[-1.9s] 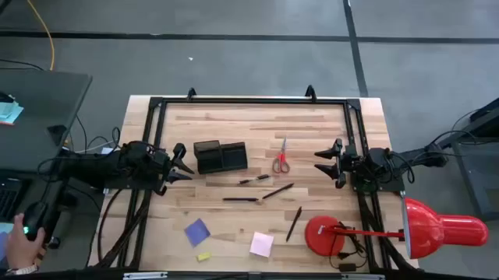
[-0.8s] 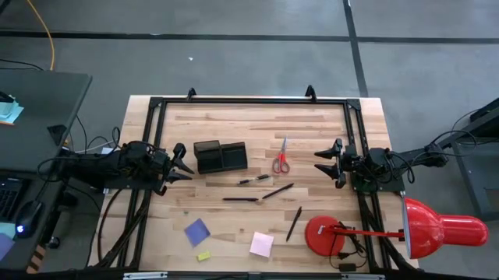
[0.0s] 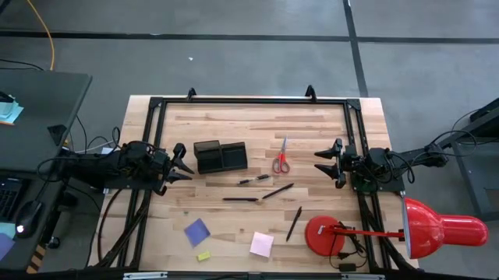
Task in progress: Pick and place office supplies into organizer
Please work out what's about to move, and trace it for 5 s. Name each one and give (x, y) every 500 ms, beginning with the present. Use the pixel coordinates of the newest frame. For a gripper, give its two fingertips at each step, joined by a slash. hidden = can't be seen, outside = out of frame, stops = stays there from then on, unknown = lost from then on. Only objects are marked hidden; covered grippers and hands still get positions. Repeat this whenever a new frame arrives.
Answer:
robot's left gripper: (194, 174)/(192, 178) (194, 174)/(192, 178) (193, 171)/(191, 176) (193, 168)/(191, 173) (191, 159)/(189, 164) (193, 155)/(192, 160) (194, 152)/(194, 157) stops
robot's right gripper: (314, 164)/(314, 154) (314, 164)/(314, 154) (314, 163)/(314, 153) (316, 154)/(317, 146) (317, 145)/(320, 139) (310, 156)/(313, 149) (303, 178)/(303, 168) (287, 182)/(287, 170) (282, 191)/(281, 183) stops

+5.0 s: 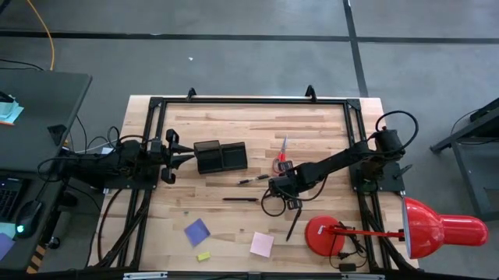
black pen: (278, 191) (278, 191) (278, 191) (278, 191) (278, 191) (276, 188) (270, 183) (263, 179) (259, 180) (256, 183) (255, 184)
robot's left gripper: (195, 151)/(195, 155) (195, 151)/(195, 155) (195, 151)/(195, 155) (195, 151)/(195, 155) (195, 151)/(195, 155) (195, 152)/(195, 157) (198, 161)/(197, 165) (206, 158)/(206, 166) (222, 169)/(222, 177) (238, 176)/(238, 186) (240, 180)/(240, 190)
robot's right gripper: (283, 190)/(282, 183) (282, 189)/(281, 183) (280, 192)/(278, 185) (281, 192)/(280, 185) (282, 190)/(282, 189) (280, 188)/(280, 188) (274, 179)/(274, 178) (264, 178)/(264, 177) (263, 178)/(263, 178) (264, 182)/(264, 182) (259, 183)/(259, 183)

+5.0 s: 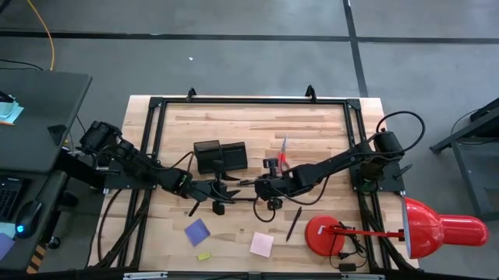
robot's left gripper: (240, 180)/(240, 190) (240, 182)/(240, 189) (240, 181)/(240, 186) (241, 186)/(241, 187) (241, 186)/(241, 187) (239, 182)/(239, 183) (238, 175)/(239, 176) (235, 181)/(236, 182) (231, 188)/(231, 189) stops
robot's right gripper: (259, 183)/(259, 183) (257, 183)/(257, 183) (256, 185)/(256, 185) (256, 186)/(256, 186) (256, 187)/(256, 185) (264, 184)/(264, 179) (278, 182)/(279, 175) (288, 185)/(290, 178) (284, 190)/(284, 182) (267, 192)/(266, 184) (261, 197)/(259, 189)

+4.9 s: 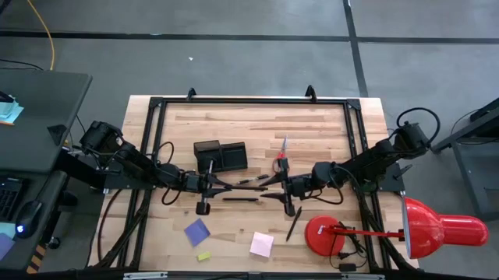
black pen: (248, 188) (248, 189) (248, 189) (248, 189) (247, 184) (243, 170) (233, 149) (225, 146) (218, 147) hidden hidden
robot's left gripper: (232, 188)/(232, 189) (232, 188)/(232, 189) (232, 188)/(232, 189) (233, 187)/(232, 189) (230, 174)/(230, 185) (212, 157)/(214, 167) (200, 148)/(203, 157) (195, 149)/(199, 158) (195, 151)/(199, 159) (197, 151)/(201, 159) (200, 151)/(204, 159)
robot's right gripper: (260, 196)/(259, 187) (262, 197)/(261, 189) (261, 193)/(260, 185) (261, 191)/(261, 190) (257, 186)/(257, 185) (251, 172)/(251, 171) (240, 148)/(240, 147) (221, 145)/(221, 145) (219, 145)/(218, 144) (220, 146)/(219, 141) (229, 162)/(227, 156)

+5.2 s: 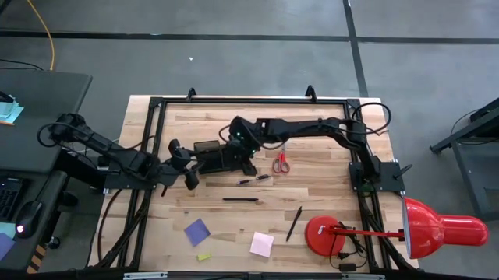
robot's left gripper: (202, 154)/(206, 163) (204, 163)/(206, 172) (215, 177)/(216, 187) (226, 189)/(227, 199) (229, 192)/(229, 201) (231, 194)/(231, 203) (231, 194)/(232, 201) (231, 198)/(231, 200) (233, 198)/(233, 198) (234, 198)/(234, 198) (236, 197)/(236, 201)
robot's right gripper: (231, 171)/(229, 165) (241, 176)/(240, 169) (268, 186)/(268, 178) (272, 194)/(271, 187) (274, 193)/(273, 185) (274, 193)/(273, 185) (274, 193)/(273, 186) (274, 193)/(273, 186) (274, 185)/(275, 178) stops

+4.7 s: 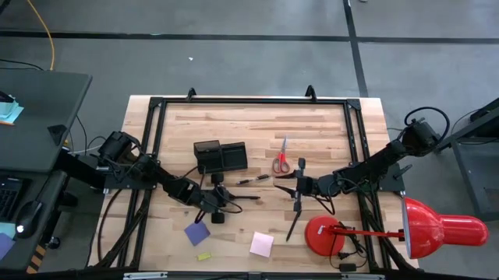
robot's right gripper: (274, 186)/(275, 178) (274, 186)/(275, 179) (274, 186)/(275, 179) (274, 185)/(275, 178) (275, 183)/(276, 176) (274, 189)/(275, 182) (267, 197)/(267, 191) (258, 200)/(258, 194) (258, 202)/(258, 196) (256, 202)/(256, 196) (255, 204)/(255, 203)

